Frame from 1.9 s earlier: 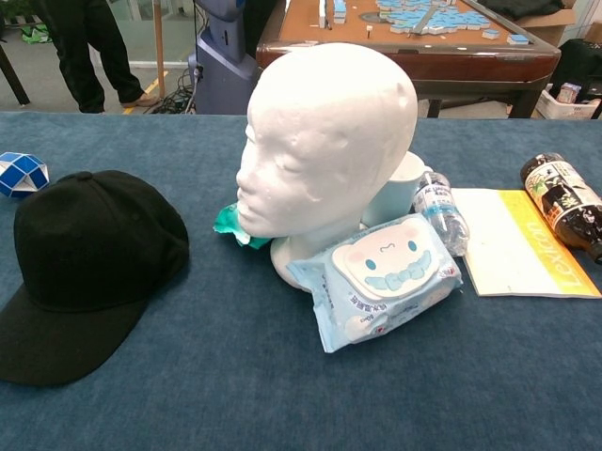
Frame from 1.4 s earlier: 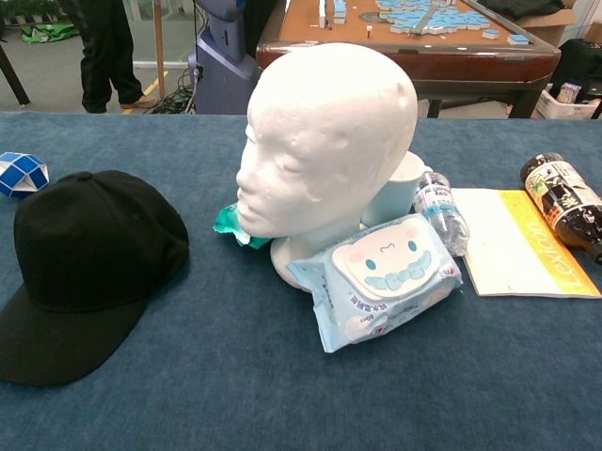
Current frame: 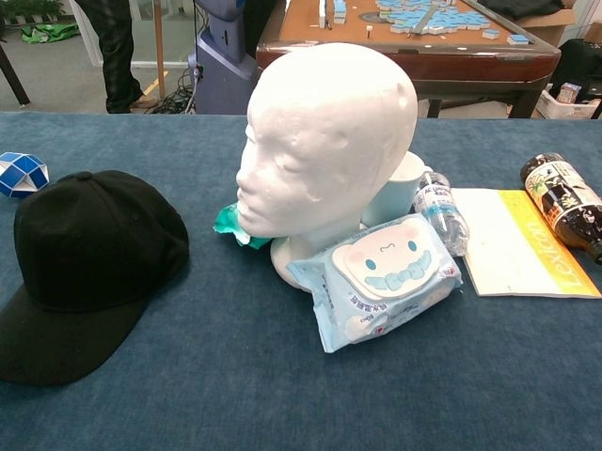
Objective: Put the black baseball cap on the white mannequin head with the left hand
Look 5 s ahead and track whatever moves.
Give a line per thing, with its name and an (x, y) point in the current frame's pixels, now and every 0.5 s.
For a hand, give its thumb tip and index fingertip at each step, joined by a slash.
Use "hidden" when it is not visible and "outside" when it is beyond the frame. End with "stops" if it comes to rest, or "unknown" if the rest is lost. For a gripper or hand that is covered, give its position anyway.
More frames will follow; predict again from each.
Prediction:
black baseball cap: (90, 273) (90, 273) (90, 273) (90, 258) (90, 234) (90, 235) (90, 235) (90, 235) (90, 235) (90, 234) (90, 224)
left robot hand: outside (21, 335)/(34, 328) (59, 303)/(81, 323) (73, 290)/(107, 285) (62, 277)/(98, 257) (42, 308)/(81, 261) (29, 348)/(70, 282) (28, 343)/(62, 283) (25, 340)/(56, 282) (30, 334)/(54, 278) (37, 320)/(51, 267)

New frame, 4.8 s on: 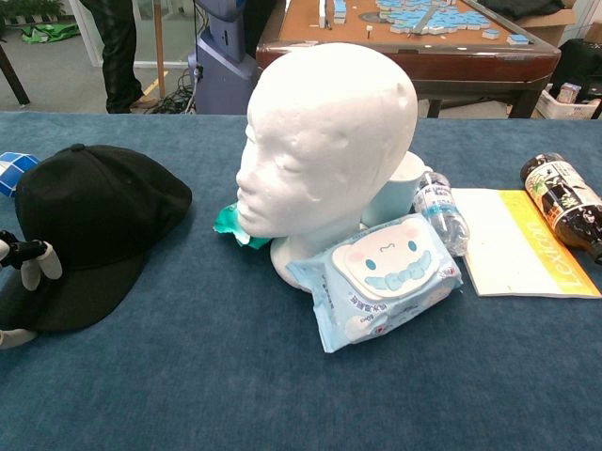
black baseball cap: (90, 232) (90, 211) (95, 192) (101, 181) (105, 170) (102, 167) (94, 157) (80, 116) (81, 51) (134, 15) (217, 0)
left robot hand: (36, 332)/(55, 276) (40, 302)/(46, 253) (46, 272)/(37, 235) (41, 248)/(27, 223) (43, 218)/(34, 205) (43, 196)/(37, 189) (32, 159)/(26, 153) (5, 95)/(0, 85) outside outside outside

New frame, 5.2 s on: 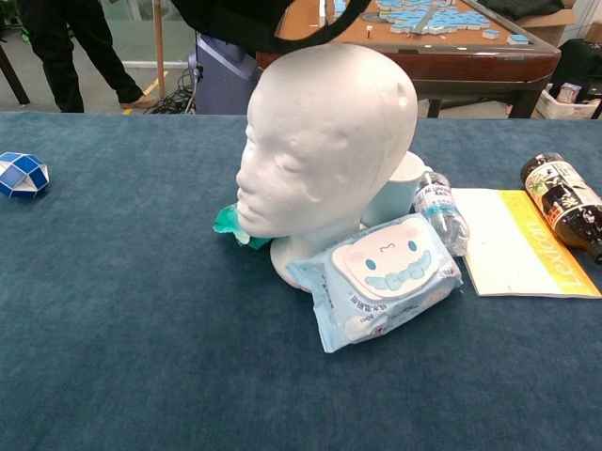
black baseball cap: (259, 0) (292, 0) (325, 15) (318, 28) (293, 38) (291, 49) (297, 62) (302, 83) (303, 105) stops
left robot hand: outside outside (273, 8)/(256, 2) (261, 24)/(240, 9) (221, 41)/(210, 24) (220, 76)/(211, 59) (231, 118)/(239, 81) (245, 163)/(281, 73) (229, 219)/(274, 84) (140, 235)/(188, 93) (60, 236)/(98, 108)

